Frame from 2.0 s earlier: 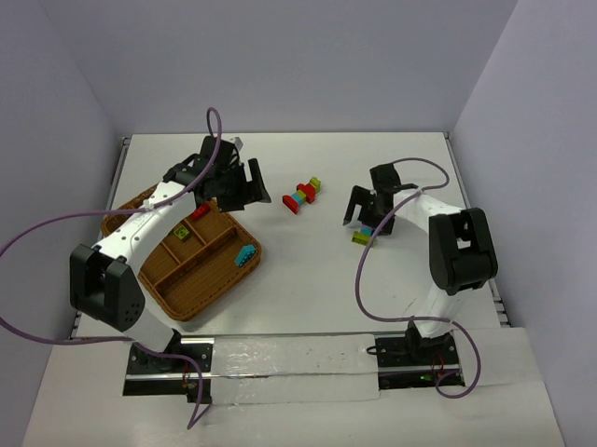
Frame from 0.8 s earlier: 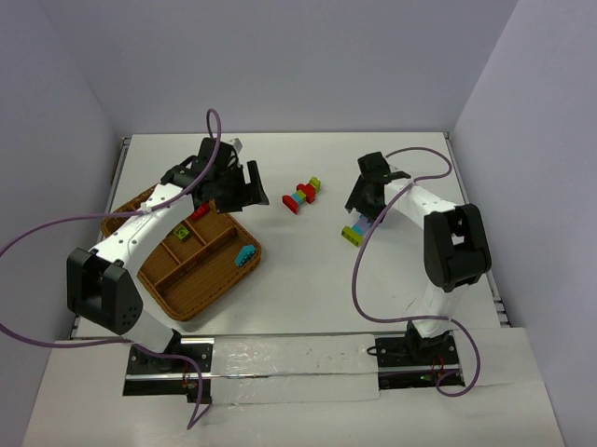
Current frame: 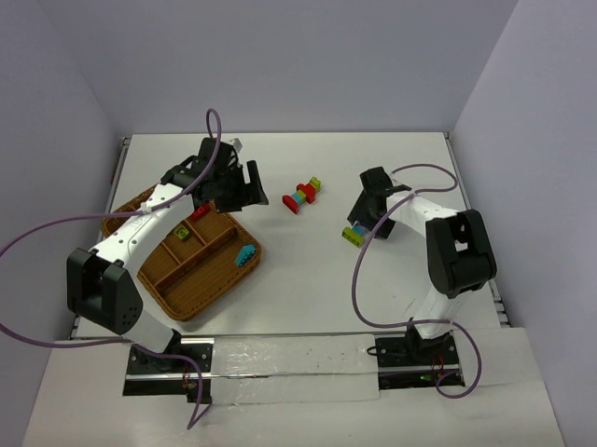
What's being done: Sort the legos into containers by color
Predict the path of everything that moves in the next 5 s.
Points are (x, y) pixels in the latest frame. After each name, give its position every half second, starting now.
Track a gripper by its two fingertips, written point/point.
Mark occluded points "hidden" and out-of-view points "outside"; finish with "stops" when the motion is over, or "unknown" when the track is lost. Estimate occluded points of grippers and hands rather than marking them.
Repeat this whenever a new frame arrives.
long lime green brick: (353, 237) (354, 235) (310, 211) (307, 208) (305, 207) (306, 209) (299, 218) (284, 221) (276, 219) stops
small teal brick: (359, 230) (360, 227) (312, 202) (309, 198) (308, 197) (309, 199) (303, 208) (288, 212) (279, 209) stops
small purple brick: (363, 225) hidden hidden hidden hidden hidden (331, 190) (341, 228) (343, 236) stops
square purple brick: hidden hidden hidden hidden hidden hidden (331, 174) hidden (344, 228) stops
rounded teal brick: hidden hidden (316, 182) (312, 178) (310, 176) (316, 173) (335, 165) hidden (345, 221) stops
robot's left gripper: (242, 208)/(267, 202) (244, 214)/(269, 209) (275, 204)/(297, 198) (286, 207)/(304, 201) (296, 202)/(304, 198) (298, 204)/(303, 201) (290, 213)/(296, 210) (275, 215)/(281, 213) (265, 212)/(271, 210) (271, 213)/(275, 211) (270, 209)/(273, 208)
robot's right gripper: (355, 224)/(376, 236) (357, 221)/(366, 227) (309, 194)/(320, 199) (304, 190)/(314, 195) (302, 189)/(312, 194) (309, 186)/(319, 191) (327, 178)/(337, 184) (339, 231)/(349, 235) (328, 212)/(350, 218) (290, 183)/(299, 186) (286, 198)/(291, 199)

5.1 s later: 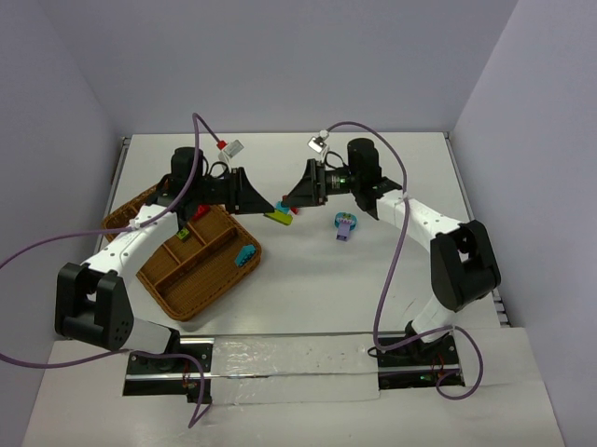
long lime green brick: (278, 217) (277, 217) (276, 216) (275, 215) (221, 210) (174, 223) (163, 223) (159, 221) (157, 212) stops
small teal brick: (283, 208) (282, 207) (281, 206) (287, 202) (310, 213) (312, 213) (272, 219) (229, 238) (213, 259) (205, 275) (205, 275)
robot's left gripper: (270, 209)/(273, 208) (270, 209)/(273, 208) (269, 209)/(272, 208) (268, 207)/(271, 207) (209, 205)/(216, 201) (157, 223)/(164, 216) (147, 220)/(153, 212) (145, 233)/(164, 209) (126, 199)/(148, 173) (152, 199)/(176, 177) (182, 193)/(209, 176)
robot's right gripper: (281, 204)/(286, 205) (279, 209)/(281, 209) (281, 205)/(283, 206) (286, 202)/(289, 206) (306, 211)/(313, 215) (310, 211)/(319, 214) (289, 213)/(299, 213) (224, 240)/(234, 235) (211, 262)/(230, 250) (305, 206)/(330, 206) (346, 224)/(371, 231)

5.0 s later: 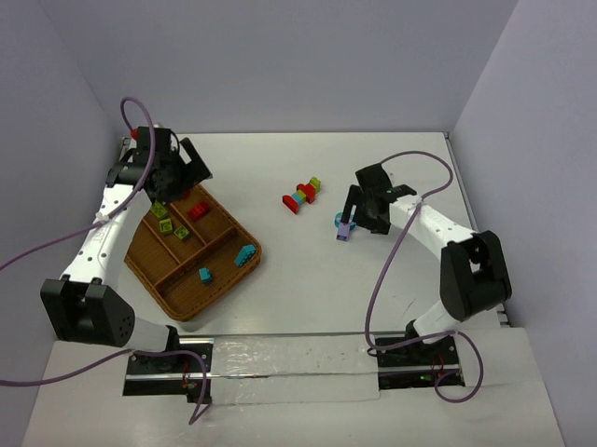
small purple brick: (342, 236) (342, 236) (328, 228) (301, 229) (295, 232) hidden hidden hidden hidden hidden hidden
rounded teal brick: (345, 221) hidden (326, 211) (295, 213) (286, 215) (283, 214) (281, 215) (265, 211) (235, 229) (224, 245) (223, 256)
robot's left gripper: (183, 194)/(209, 176) (182, 193)/(209, 175) (210, 191)/(237, 180) (273, 214)/(292, 208) (275, 212)/(290, 203) (278, 213)/(288, 205) (283, 212)/(288, 208) (262, 208)/(267, 202) (226, 223)/(235, 217) (206, 247)/(231, 231) (224, 229)/(249, 215)
robot's right gripper: (346, 223)/(372, 231) (336, 231)/(354, 234) (322, 225)/(333, 225) (296, 227)/(306, 224) (290, 230)/(299, 226) (288, 228)/(298, 225) (285, 228)/(295, 223) (301, 233)/(312, 229) (317, 224)/(328, 222) (313, 226)/(324, 224) (311, 245)/(322, 243)

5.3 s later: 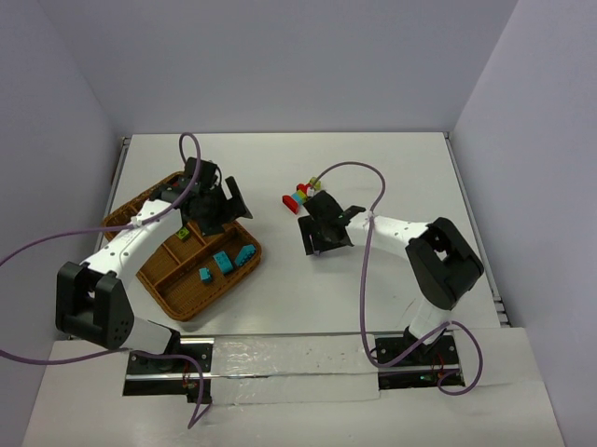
small purple brick: (317, 250) hidden hidden hidden hidden hidden hidden hidden hidden hidden (292, 231)
robot's left gripper: (226, 230)/(251, 216) (228, 229)/(253, 216) (230, 226)/(255, 214) (231, 227)/(257, 215) (232, 227)/(257, 215) (233, 227)/(258, 216) (233, 228)/(258, 216) (234, 229)/(259, 217) (234, 230)/(260, 218) (251, 218)/(277, 208) (277, 222)/(295, 212)
robot's right gripper: (309, 250)/(330, 245) (312, 257)/(331, 250) (304, 253)/(324, 244) (303, 259)/(318, 252) (303, 256)/(322, 250) (304, 252)/(320, 249) (307, 250)/(320, 249) (310, 249)/(326, 248) (313, 247)/(324, 247) (298, 234)/(308, 230) (293, 240)/(302, 235)

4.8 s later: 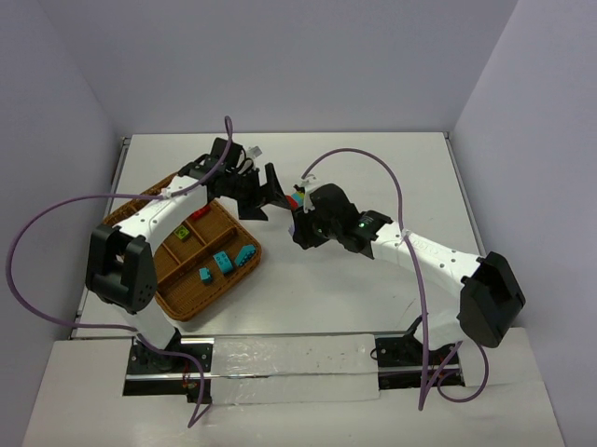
small purple brick: (293, 231) (291, 231) (291, 231) (290, 230) (289, 229) (280, 217) (200, 207) (148, 228) (142, 250) stops
robot's left gripper: (269, 218)/(290, 207) (283, 230)/(297, 219) (288, 232)/(297, 223) (290, 230)/(295, 225) (292, 230)/(297, 224) (287, 224)/(291, 219) (228, 203)/(233, 196) (132, 242)/(137, 233) (130, 257)/(146, 230) (121, 199)/(143, 172) (125, 178)/(148, 151)
robot's right gripper: (294, 238)/(304, 233) (293, 240)/(302, 234) (292, 239)/(301, 234) (292, 236)/(302, 231) (290, 234)/(299, 229) (289, 233)/(299, 228) (292, 235)/(302, 231) (291, 237)/(301, 233) (284, 231)/(294, 227) (211, 235)/(220, 229) (164, 247)/(172, 241)

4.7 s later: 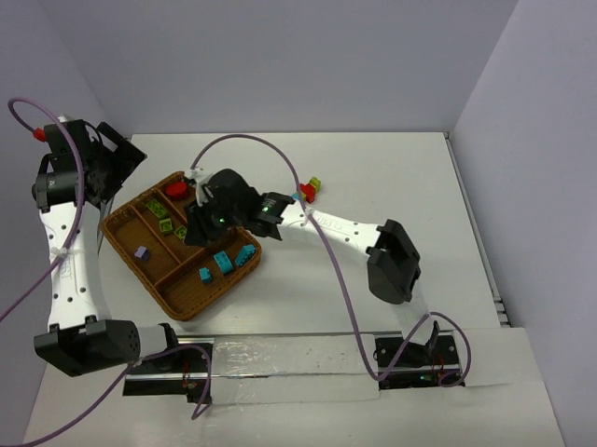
robot's left gripper: (121, 183)/(144, 156) (125, 180)/(149, 153) (131, 190)/(154, 164) (132, 192)/(155, 166) (132, 194)/(156, 169) (221, 197)/(251, 187) (271, 203)/(300, 201) (277, 195)/(305, 200) (293, 176)/(318, 182) (307, 169)/(327, 174) (310, 172)/(328, 179)
robot's right gripper: (187, 241)/(196, 234) (165, 253)/(173, 248) (154, 256)/(163, 251) (148, 262)/(165, 253) (191, 228)/(211, 219) (327, 197)/(351, 202) (359, 191)/(383, 202) (356, 192)/(379, 203) (355, 193)/(378, 203) (359, 197)/(383, 207) (360, 199)/(384, 209)

